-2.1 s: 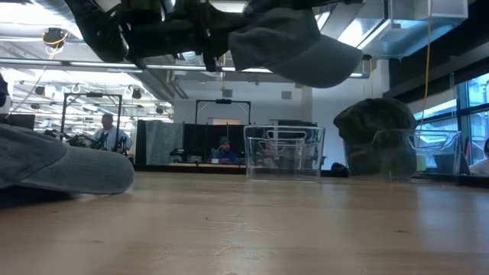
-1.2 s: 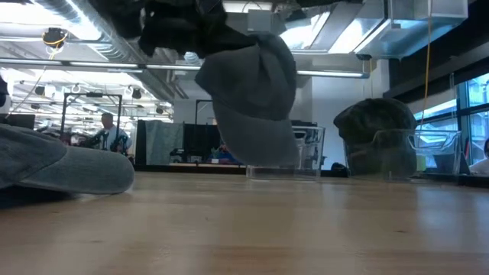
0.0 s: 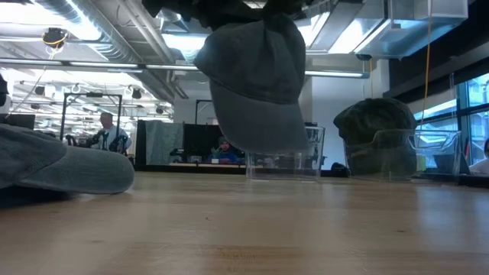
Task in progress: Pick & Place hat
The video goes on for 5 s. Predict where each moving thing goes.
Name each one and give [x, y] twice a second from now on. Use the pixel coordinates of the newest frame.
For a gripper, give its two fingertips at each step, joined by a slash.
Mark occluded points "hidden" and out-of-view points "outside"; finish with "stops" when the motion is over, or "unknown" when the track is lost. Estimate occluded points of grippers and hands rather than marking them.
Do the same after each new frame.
grey baseball cap: [255, 83] [251, 84] [252, 83] [252, 84] [254, 78] [271, 59] [287, 92] [281, 110] [275, 125] [275, 130] [275, 133]
robot's left gripper: [258, 19]/[258, 19] [255, 19]/[255, 19] [255, 16]/[255, 16] [255, 13]/[255, 13] [251, 23]/[249, 17] [227, 36]/[225, 28] [225, 44]/[223, 37] stops
robot's right gripper: [264, 16]/[259, 23] [263, 14]/[262, 15] [269, 16]/[265, 23] [268, 20]/[267, 21] [268, 25]/[268, 26] [277, 8]/[278, 8] [285, 63]/[285, 63] [282, 84]/[283, 84] [280, 87]/[280, 87] [276, 99]/[276, 98] [278, 100]/[280, 96]

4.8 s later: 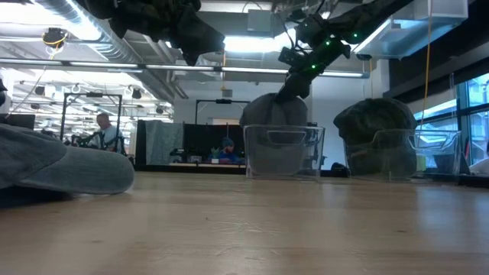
faded grey baseball cap: [53, 162] [53, 162] [53, 162] [53, 162] [53, 162] [53, 162] [53, 162] [53, 162] [60, 161] [69, 158] [134, 132]
robot's left gripper: [225, 46]/[223, 39] [224, 46]/[223, 39] [200, 70]/[196, 62] [172, 90]/[166, 84] [161, 110]/[154, 102] [153, 140]/[146, 131] [143, 151]/[131, 129] [129, 169]/[119, 144] [104, 170]/[92, 141] [93, 138]/[92, 136] [159, 71]/[158, 70]
robot's right gripper: [276, 100]/[277, 97] [276, 87]/[278, 82] [273, 63]/[273, 68] [294, 73]/[294, 78] [299, 71]/[299, 74] stops

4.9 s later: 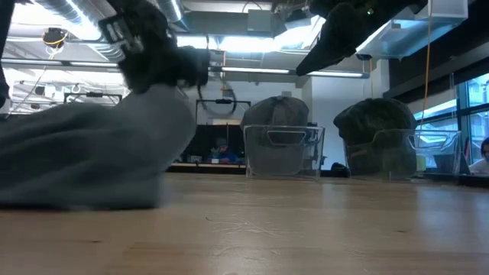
faded grey baseball cap: [93, 151] [246, 79] [249, 74] [264, 23] [252, 7] [254, 12] stops
robot's left gripper: [142, 94]/[142, 94] [194, 23]/[194, 23] [203, 29]/[203, 28] outside outside outside outside stops
robot's right gripper: [299, 71]/[298, 74] [295, 57]/[294, 59] [328, 63]/[328, 69] [331, 11]/[327, 30] outside/[317, 7] outside outside/[307, 4] outside/[307, 2] outside outside outside

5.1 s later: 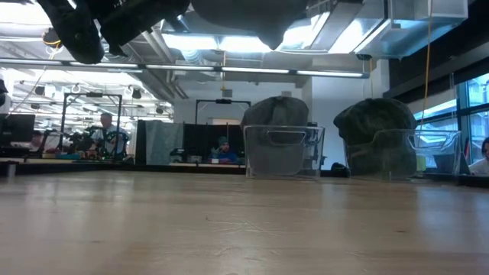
faded grey baseball cap: [254, 11] [288, 18] [311, 32] [290, 79] [280, 117] [276, 128] stops
robot's left gripper: outside [213, 8]/outside [206, 41]/[196, 29] [208, 47]/[199, 36] [208, 47]/[200, 36] [208, 55]/[199, 45] [209, 56]/[200, 46] [208, 58]/[200, 48] [210, 61]/[203, 52] [177, 52]/[168, 43] [157, 52]/[149, 42]
robot's right gripper: outside outside outside [292, 44]/[292, 43] [281, 84]/[280, 83] [274, 98]/[273, 96] [280, 103]/[275, 96] [281, 100]/[275, 92] [282, 66]/[279, 63] [302, 44]/[300, 51] [345, 62]/[342, 73]

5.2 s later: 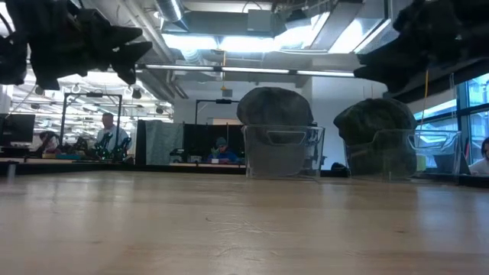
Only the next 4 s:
robot's left gripper: [153, 44]/[144, 33] [147, 39]/[137, 28] [146, 38]/[138, 26] [159, 55]/[155, 43] [157, 58]/[154, 46] [146, 78]/[144, 68] [137, 72]/[134, 62] stops
robot's right gripper: [359, 62]/[353, 73] [380, 58]/[373, 70] [386, 63]/[380, 75] [382, 81]/[379, 91] [382, 85]/[380, 95] [384, 91]/[382, 101] [383, 92]/[381, 101] [376, 73]/[373, 82] [376, 73]/[373, 82]

